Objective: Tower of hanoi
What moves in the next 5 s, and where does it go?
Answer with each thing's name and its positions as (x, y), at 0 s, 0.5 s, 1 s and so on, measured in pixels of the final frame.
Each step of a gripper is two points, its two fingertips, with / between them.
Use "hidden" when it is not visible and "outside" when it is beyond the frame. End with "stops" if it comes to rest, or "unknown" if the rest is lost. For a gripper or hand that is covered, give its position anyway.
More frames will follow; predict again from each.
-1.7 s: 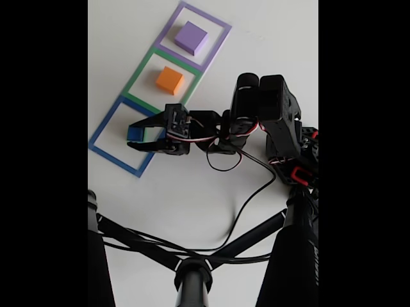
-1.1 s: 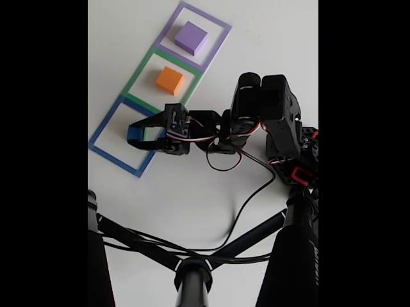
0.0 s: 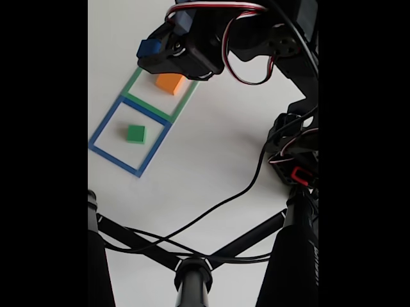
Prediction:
small blue cube: (150, 50) (173, 31) (195, 13) (201, 16) (197, 25) (195, 29) (195, 32) stops
black robot gripper: (148, 40)/(138, 63) (173, 24)/(161, 42) (198, 8)/(184, 21) (204, 10)/(191, 21) (200, 17)/(187, 27) (198, 21)/(186, 31) (197, 24)/(185, 33) (196, 25)/(184, 35) (198, 16)/(174, 33) (200, 14)/(181, 28) (197, 48)/(192, 58)

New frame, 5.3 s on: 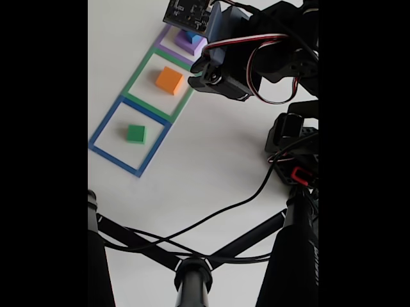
green cube: (136, 134) (136, 134) (136, 134) (136, 134) (136, 134) (136, 134) (136, 134) (136, 134) (136, 134) (136, 132) (124, 126)
black robot gripper: (191, 70)/(188, 80) (176, 80)/(166, 115) (160, 100)/(153, 143) (150, 110)/(146, 154) (141, 111)/(136, 154) (136, 113)/(132, 155) (136, 119)/(133, 160) (135, 122)/(132, 157) (133, 123)/(129, 146) (133, 123)/(129, 143) (120, 116)/(117, 138)

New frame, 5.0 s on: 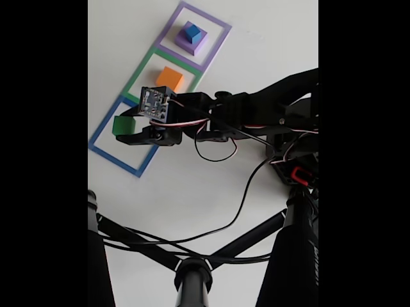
green cube: (124, 126) (141, 86) (178, 49) (197, 36) (182, 51) (170, 66) (168, 70) (167, 74) (167, 75) stops
black robot gripper: (120, 116)/(117, 138) (141, 73)/(133, 101) (182, 36)/(168, 65) (203, 25)/(185, 49) (187, 42)/(171, 61) (173, 55)/(159, 74) (171, 60)/(158, 77) (169, 64)/(156, 81) (169, 65)/(156, 82) (172, 65)/(159, 81) (171, 65)/(154, 90)

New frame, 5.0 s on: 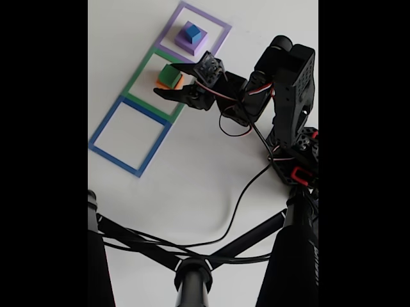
black robot gripper: (171, 65)/(154, 90) (168, 51)/(149, 82) (198, 36)/(182, 60) (228, 22)/(215, 38) (252, 8)/(238, 21) (245, 7)/(216, 28) (222, 17)/(195, 35) (211, 19)/(185, 38) (208, 21)/(182, 40) (204, 23)/(179, 42) (203, 25)/(184, 39)

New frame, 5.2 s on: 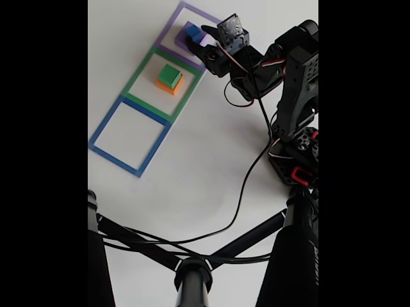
small blue cube: (194, 33) (196, 33) (189, 22) (192, 20) (192, 26) (174, 52) (167, 62) (167, 65) (168, 67) (168, 69) (168, 71)
black robot gripper: (202, 26)/(186, 38) (201, 27)/(188, 37) (194, 16)/(182, 26) (198, 12)/(184, 26) (198, 16)/(184, 34) (178, 42)/(167, 58) (171, 53)/(160, 68) (171, 56)/(161, 70) (172, 58)/(163, 72) (172, 60)/(163, 74) (172, 62)/(163, 76)

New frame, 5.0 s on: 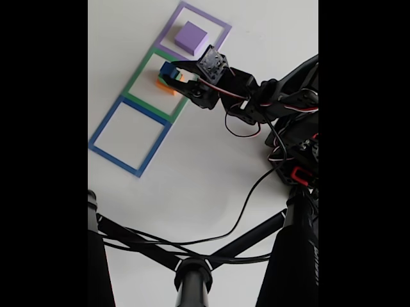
black robot gripper: (172, 62)/(163, 76) (186, 49)/(177, 62) (201, 36)/(192, 48) (226, 21)/(218, 31) (251, 3)/(220, 26) (236, 14)/(199, 40) (223, 20)/(187, 48) (218, 25)/(183, 53) (215, 25)/(181, 54) (211, 25)/(178, 52) (206, 27)/(174, 56)

